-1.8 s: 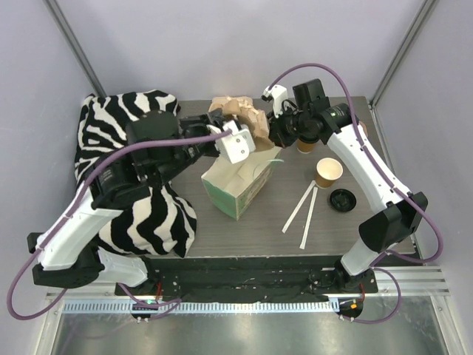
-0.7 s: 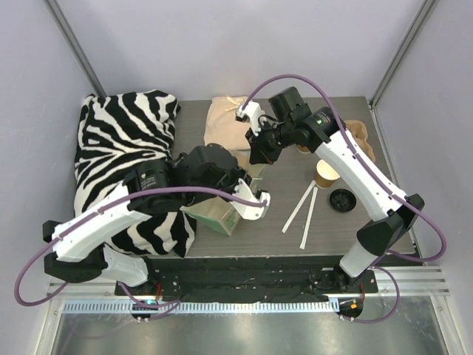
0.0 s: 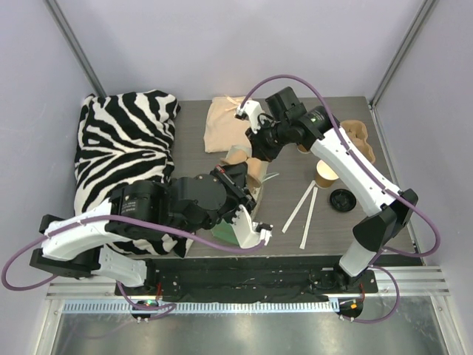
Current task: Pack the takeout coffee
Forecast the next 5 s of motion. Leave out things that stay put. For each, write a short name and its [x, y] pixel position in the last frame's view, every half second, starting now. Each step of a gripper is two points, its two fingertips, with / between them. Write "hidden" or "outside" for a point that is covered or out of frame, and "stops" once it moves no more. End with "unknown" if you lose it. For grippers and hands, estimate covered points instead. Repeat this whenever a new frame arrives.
green paper bag: [238, 196] [229, 195] [229, 198] [226, 204] [226, 208] [224, 211] [223, 211] [222, 211] [224, 213] stops
brown cardboard cup carrier: [245, 169] [236, 176] [226, 206] [224, 216] [223, 222] [222, 222] [223, 220] [223, 218] [224, 219] stops
robot's left gripper: [245, 167]/[245, 167] [237, 171]/[236, 171] [234, 185]/[234, 185] [231, 192]/[231, 193] [230, 197]/[230, 198] [229, 198]/[229, 199] [228, 202]/[228, 203] [228, 202]/[227, 203] [231, 200]/[229, 206] [234, 180]/[232, 200] [234, 168]/[235, 195]
robot's right gripper: [254, 158]/[254, 158] [249, 162]/[249, 162] [248, 165]/[248, 165] [245, 171]/[245, 171] [243, 174]/[243, 174] [242, 175]/[242, 175] [242, 176]/[242, 176] [242, 171]/[242, 171] stops

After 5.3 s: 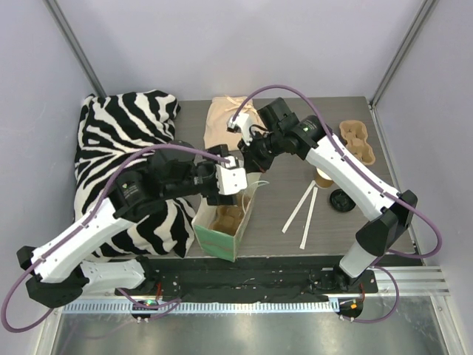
green paper bag: [226, 212] [230, 203] [233, 193] stops
brown cardboard cup carrier: [228, 217] [233, 209] [237, 198] stops
coffee cup with black lid: hidden hidden [307, 138] [307, 138] [307, 138] [307, 138] [307, 138] [307, 138] [308, 138] [306, 133] [286, 104]
robot's left gripper: [233, 158]/[238, 188] [181, 117]/[204, 137] [176, 139]/[197, 150] [179, 144]/[198, 151] [183, 142]/[202, 148] [184, 141]/[202, 147] [184, 140]/[203, 145] [184, 140]/[202, 145] [184, 140]/[202, 145] [169, 135]/[185, 131] [173, 146]/[188, 146]
robot's right gripper: [245, 170]/[245, 170] [250, 163]/[250, 163] [249, 153]/[251, 150] [248, 146]/[259, 129] [303, 121]/[324, 112] [304, 132]/[324, 125] [302, 134]/[321, 127] [301, 136]/[318, 127] [302, 136]/[317, 128] [302, 131]/[318, 124] [285, 102]/[302, 88]

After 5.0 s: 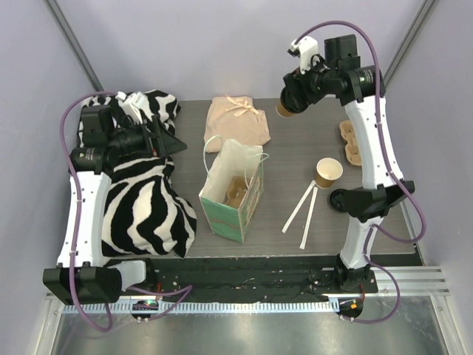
green paper bag: [232, 191] [232, 191] [238, 193] [243, 194] [242, 193] [236, 192] [243, 201] [241, 204] [241, 204] [241, 206] [240, 208]
brown cardboard cup carrier: [236, 196] [236, 196] [239, 197] [242, 198] [242, 198] [240, 198] [243, 205] [234, 206] [234, 206] [233, 208] [235, 204]
coffee cup with black lid: [290, 103] [245, 120] [237, 132] [251, 129] [267, 124] [263, 150] [254, 165] [250, 192] [244, 202] [236, 203] [239, 204]
robot's left gripper: [172, 145]/[187, 145] [175, 152]/[191, 156] [180, 158]/[197, 165] [201, 161]/[219, 171] [212, 163]/[231, 175] [223, 166]/[228, 169] [232, 170]/[232, 170] [240, 173]/[240, 173] [243, 179]/[243, 179] [241, 186]/[241, 187] [240, 189]/[241, 189]
robot's right gripper: [288, 103]/[305, 90] [250, 113]/[265, 93] [243, 140]/[255, 115] [253, 142]/[268, 118] [267, 134]/[286, 111] [264, 158]/[278, 135] [256, 171]/[266, 147] [259, 198]/[259, 173] [249, 217]/[244, 192] [242, 213]/[241, 188] [242, 227]/[239, 203]

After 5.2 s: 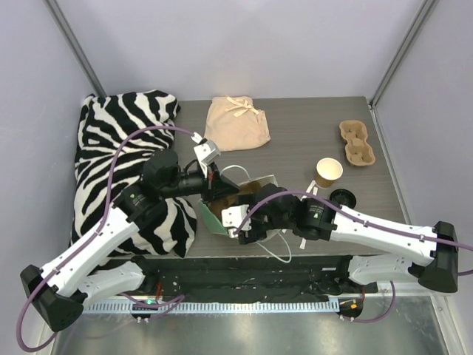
coffee cup with black lid: [240, 205] [238, 207] [235, 209] [233, 209] [231, 208] [229, 206] [228, 205] stops
robot's left gripper: [238, 188]/[238, 188] [221, 184]/[230, 198] [207, 179]/[219, 195] [206, 176]/[218, 192] [210, 187]/[218, 200] [215, 193]/[216, 193] [204, 183]/[212, 204] [211, 185]/[216, 206] [216, 190]/[216, 191] [217, 195]/[217, 195] [217, 194]/[217, 195]
robot's right gripper: [243, 227]/[241, 203] [240, 224]/[238, 201] [238, 224]/[237, 200] [238, 225]/[236, 201] [236, 222]/[235, 199] [234, 220]/[232, 197] [236, 222]/[234, 200] [237, 221]/[235, 199] [236, 217]/[234, 195] [236, 216]/[233, 195] [233, 212]/[230, 191]

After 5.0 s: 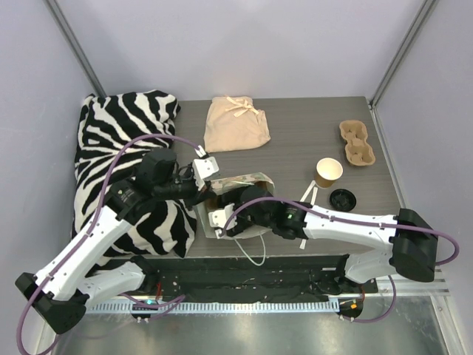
green paper bag: [236, 206] [235, 201] [235, 195] [231, 183] [229, 178] stops
brown cardboard cup carrier: [231, 205] [231, 201] [233, 198] [232, 189] [231, 185] [231, 183] stops
robot's left gripper: [217, 194]/[217, 194] [216, 191]/[216, 191] [215, 185]/[215, 185] [206, 169]/[212, 178] [193, 144]/[208, 159] [180, 144]/[197, 152] [171, 149]/[190, 155] [168, 165]/[184, 165] [170, 164]/[186, 163] [172, 158]/[188, 157] [170, 155]/[188, 154]
robot's right gripper: [233, 211]/[230, 190] [230, 210]/[227, 190] [226, 204]/[223, 183] [225, 198]/[220, 178] [223, 191]/[216, 172] [225, 188]/[216, 170] [226, 187]/[217, 170] [226, 187]/[217, 170] [225, 188]/[216, 170] [226, 191]/[215, 169] [226, 188]/[218, 165]

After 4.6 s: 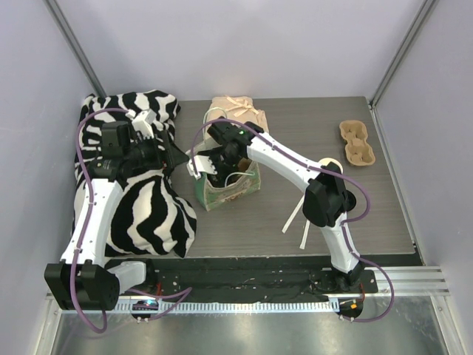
green paper bag: [227, 176] [229, 175] [231, 173] [233, 159] [241, 161] [242, 156] [247, 159] [245, 159] [244, 163] [245, 165] [245, 160]
brown cardboard cup carrier: [231, 182] [232, 180] [234, 178] [241, 166] [247, 167] [250, 164] [253, 166] [251, 168] [250, 173] [250, 174] [249, 168]
coffee cup with black lid: hidden hidden hidden [228, 166] [235, 168] [237, 165] [241, 168] [238, 168] [239, 172] [238, 174] [237, 166]
robot's left gripper: [172, 158]/[188, 157] [170, 155]/[188, 154] [170, 155]/[188, 154] [170, 155]/[188, 154] [177, 156]/[193, 156] [187, 155]/[203, 155] [197, 153]/[213, 153] [206, 150]/[217, 148] [212, 147]/[212, 146] stops
robot's right gripper: [226, 191]/[215, 169] [226, 188]/[218, 165] [227, 187]/[220, 163] [224, 179]/[218, 153] [226, 178]/[221, 152] [229, 179]/[224, 154] [230, 181]/[225, 156] [229, 182]/[223, 158] [231, 186]/[223, 162] [228, 182]/[220, 158] [218, 167]/[214, 141]

